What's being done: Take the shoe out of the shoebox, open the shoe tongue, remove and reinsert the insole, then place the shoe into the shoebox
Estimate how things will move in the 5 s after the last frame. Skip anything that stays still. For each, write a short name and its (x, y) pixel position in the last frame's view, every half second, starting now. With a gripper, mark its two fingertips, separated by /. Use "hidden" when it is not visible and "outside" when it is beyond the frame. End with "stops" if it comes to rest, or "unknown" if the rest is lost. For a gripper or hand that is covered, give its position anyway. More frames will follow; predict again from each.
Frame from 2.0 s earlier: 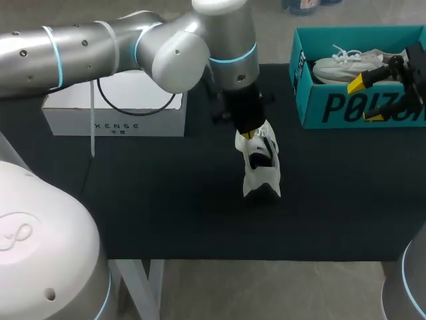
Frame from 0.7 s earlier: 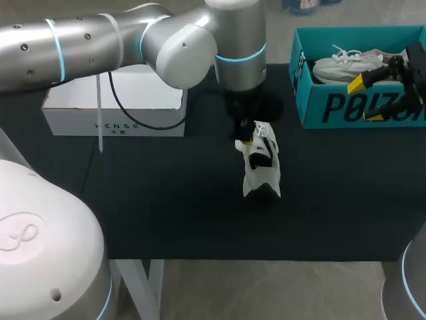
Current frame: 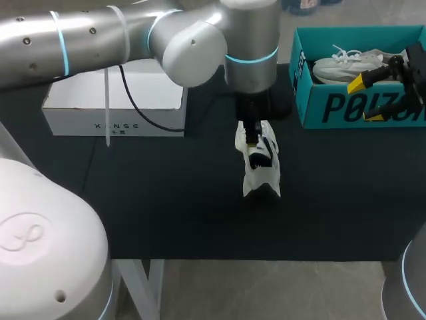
white sneaker with black logo: (259, 157) (259, 157) (259, 157) (259, 157) (260, 154) (259, 143) (256, 135) (249, 127) (248, 125) (231, 105) (212, 85)
robot's left gripper: (252, 146)/(252, 146) (263, 154)/(263, 168) (266, 163)/(263, 188) (265, 175)/(263, 197) (263, 188)/(262, 196) (242, 173)/(240, 176) (236, 163)/(233, 166) (204, 136)/(199, 137) (201, 136)/(196, 136) (173, 103)/(168, 103) (159, 92)/(154, 91)

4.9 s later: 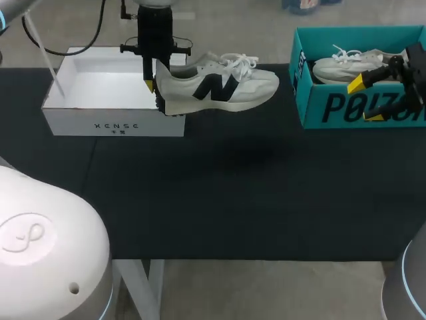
white sneaker with black logo: (214, 85) (206, 81) (184, 76) (162, 70) (139, 65) (129, 70) (120, 75) (116, 83) (120, 93) (122, 100) (121, 102)
robot's left gripper: (159, 92)/(153, 92) (152, 85)/(147, 84) (112, 65)/(107, 64) (101, 53)/(96, 52) (89, 50)/(84, 48) (73, 51)/(68, 49) (66, 58)/(62, 56) (67, 75)/(63, 74) (72, 90)/(68, 89) (77, 102)/(70, 100) (87, 87)/(61, 81)

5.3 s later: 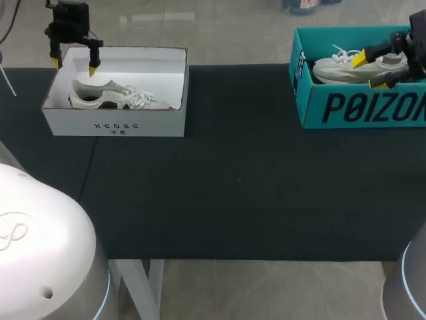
robot's left gripper: (91, 75)/(61, 68) (96, 68)/(65, 60) stops
robot's right gripper: (352, 66)/(368, 83) (346, 45)/(367, 59) (370, 31)/(398, 37) (369, 25)/(401, 25) (382, 31)/(414, 33) (387, 39)/(418, 41) (390, 50)/(419, 53) (391, 62)/(420, 65) (392, 72)/(417, 74) (401, 76)/(411, 77) (411, 68)/(416, 69)

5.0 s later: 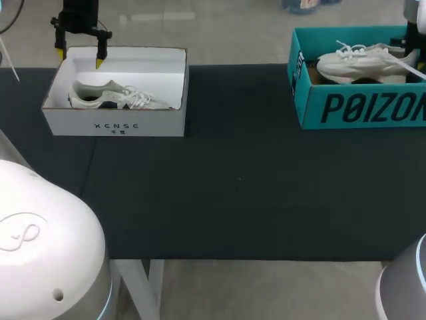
plain white sneaker: (367, 66) (372, 35) (371, 23) (364, 36) (335, 70) (292, 119) (258, 162) (242, 176) (241, 174) (244, 173) (246, 172)
robot's right gripper: (411, 68)/(416, 69) (419, 43)/(425, 44) (422, 26)/outside (423, 39)/outside (393, 70)/(400, 70) (350, 112)/(357, 112) (314, 155)/(320, 155) (300, 169)/(306, 169) (291, 163)/(297, 163) (297, 169)/(305, 170) (284, 160)/(316, 160)

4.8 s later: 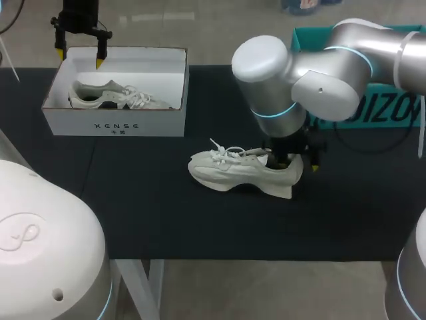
robot's right gripper: (291, 168)/(313, 169) (284, 150)/(320, 146) (308, 147)/(341, 132) (319, 150)/(339, 128) (328, 150)/(337, 122) (327, 162)/(333, 134) (315, 172)/(322, 147) (298, 183)/(307, 159) (286, 188)/(293, 164) (284, 186)/(287, 166) (290, 177)/(288, 158)

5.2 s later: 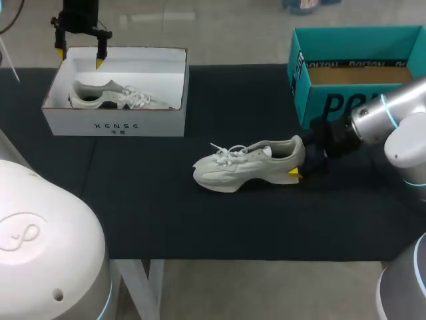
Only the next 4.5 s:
robot's left gripper: (96, 68)/(65, 60) (96, 68)/(65, 60) (96, 68)/(65, 60) (99, 67)/(68, 60) (128, 73)/(97, 78) (129, 75)/(104, 89) (144, 70)/(134, 86) (167, 88)/(166, 106) (166, 88)/(165, 107) (189, 104)/(203, 121)

